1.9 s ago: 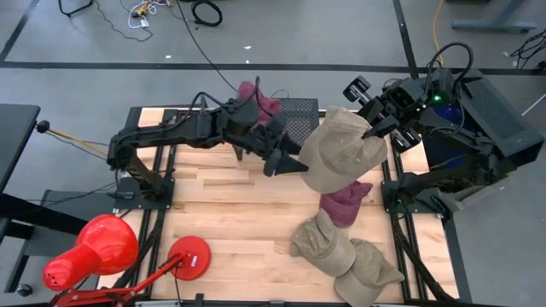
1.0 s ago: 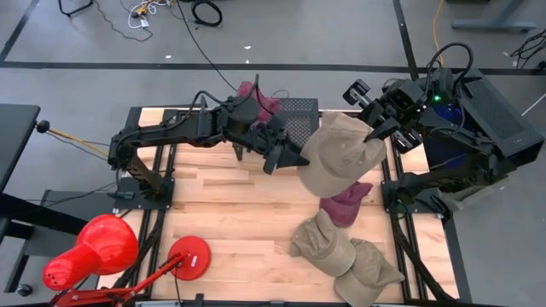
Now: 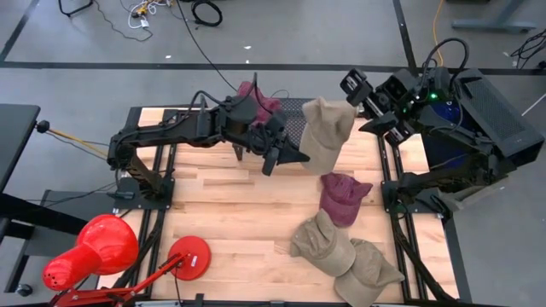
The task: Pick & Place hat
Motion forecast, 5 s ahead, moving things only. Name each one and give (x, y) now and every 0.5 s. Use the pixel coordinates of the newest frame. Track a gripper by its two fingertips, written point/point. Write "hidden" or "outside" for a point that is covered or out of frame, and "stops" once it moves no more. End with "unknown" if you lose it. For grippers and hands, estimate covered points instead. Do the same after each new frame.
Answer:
beige cap: (327, 135) (324, 132) (322, 129) (319, 123) (316, 120) (315, 120) (317, 123) (323, 129) (329, 134) (331, 137) (317, 125)
robot's left gripper: (308, 157)/(308, 158) (306, 156)/(306, 157) (306, 156)/(306, 157) (296, 149)/(296, 149) (292, 150)/(292, 151) (290, 149)/(290, 150) (289, 151)/(289, 152) (290, 149)/(289, 152) (290, 144)/(290, 149) (278, 139)/(280, 148) (264, 123)/(265, 133)
robot's right gripper: (363, 128)/(348, 112) (346, 110)/(334, 92) (332, 116)/(322, 102) (343, 115)/(330, 102) (347, 115)/(335, 102) (353, 113)/(340, 101) (353, 114)/(346, 108) (351, 112)/(350, 112) (351, 113)/(351, 113) (350, 112)/(350, 112) (331, 104)/(331, 104)

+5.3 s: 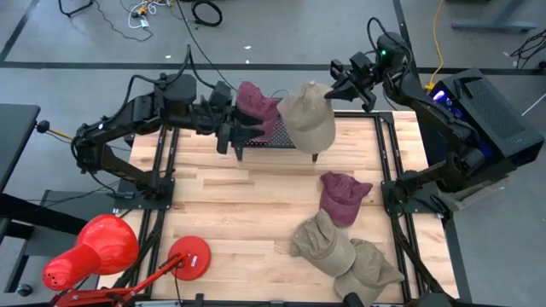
beige cap: (308, 118) (307, 108) (309, 100) (320, 78) (317, 97) (314, 113) (310, 117) (306, 118) (303, 118) stops
robot's right gripper: (326, 97)/(326, 97) (321, 91)/(321, 91) (320, 81)/(319, 81) (329, 64)/(329, 64) (336, 78)/(336, 78) (331, 95)/(331, 95) (323, 99)/(323, 99) (316, 101)/(316, 101) stops

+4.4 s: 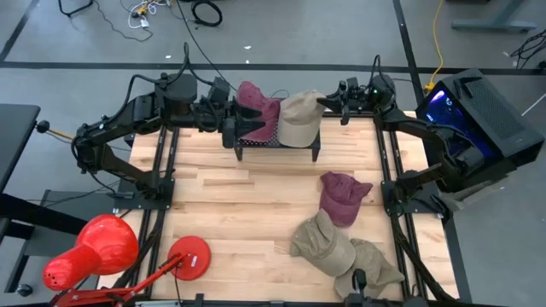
robot's right gripper: (318, 101)/(318, 101) (318, 101)/(318, 101) (318, 100)/(318, 98) (319, 100)/(320, 94) (321, 98)/(323, 92) (318, 102)/(320, 96) (316, 102)/(318, 96) (315, 102)/(320, 95) (315, 102)/(322, 94) (319, 97)/(327, 87) (326, 108)/(328, 95)

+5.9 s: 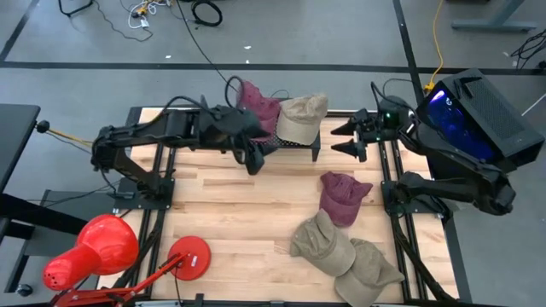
robot's left gripper: (270, 135)/(276, 148) (263, 141)/(270, 155) (266, 154)/(271, 168) (258, 160)/(262, 175) (249, 174)/(251, 184) (240, 168)/(242, 177) (234, 162)/(236, 172) stops
robot's right gripper: (331, 147)/(331, 133) (336, 162)/(333, 148) (337, 169)/(335, 154) (337, 172)/(335, 158) (339, 179)/(337, 164) (346, 186)/(343, 168) (347, 194)/(343, 176) (344, 203)/(341, 185) (342, 205)/(348, 190) (341, 206)/(341, 189) (342, 201)/(331, 184)

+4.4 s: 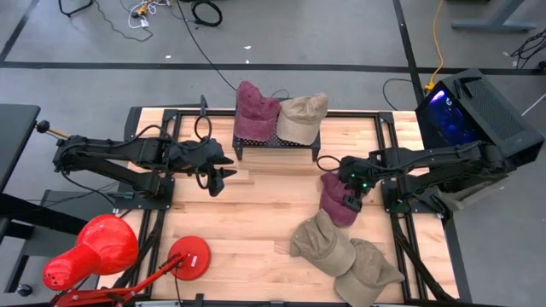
maroon cap: (343, 199) (343, 199) (343, 199) (343, 198) (341, 197) (342, 197) (342, 194) (334, 185) (323, 184) (310, 188) (306, 190)
robot's left gripper: (234, 162)/(237, 172) (234, 162)/(237, 172) (234, 162)/(236, 172) (234, 162)/(236, 172) (233, 162)/(236, 172) (233, 162)/(236, 172) (233, 162)/(236, 172) (233, 162)/(236, 172) (236, 161)/(239, 170) (246, 164)/(247, 172) (254, 168)/(257, 175)
robot's right gripper: (340, 205)/(345, 190) (342, 203)/(331, 185) (348, 198)/(334, 185) (349, 196)/(338, 185) (345, 192)/(342, 189) (345, 191)/(345, 190) (345, 189)/(345, 189) (339, 178)/(339, 178) (328, 177)/(328, 177) (316, 182)/(316, 182) (312, 182)/(312, 182)

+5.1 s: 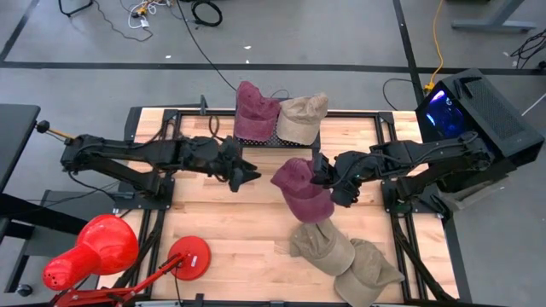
maroon cap: (305, 190) (305, 194) (303, 198) (301, 201) stops
robot's left gripper: (257, 169)/(260, 176) (268, 164)/(274, 171) (277, 174)/(282, 178) (280, 174)/(284, 177) (280, 177)/(283, 180) (281, 180)/(282, 181) (280, 178)/(283, 180) (281, 184)/(282, 188) (281, 189)/(282, 192) stops
robot's right gripper: (312, 182)/(312, 182) (311, 188)/(311, 188) (307, 197)/(307, 197) stops

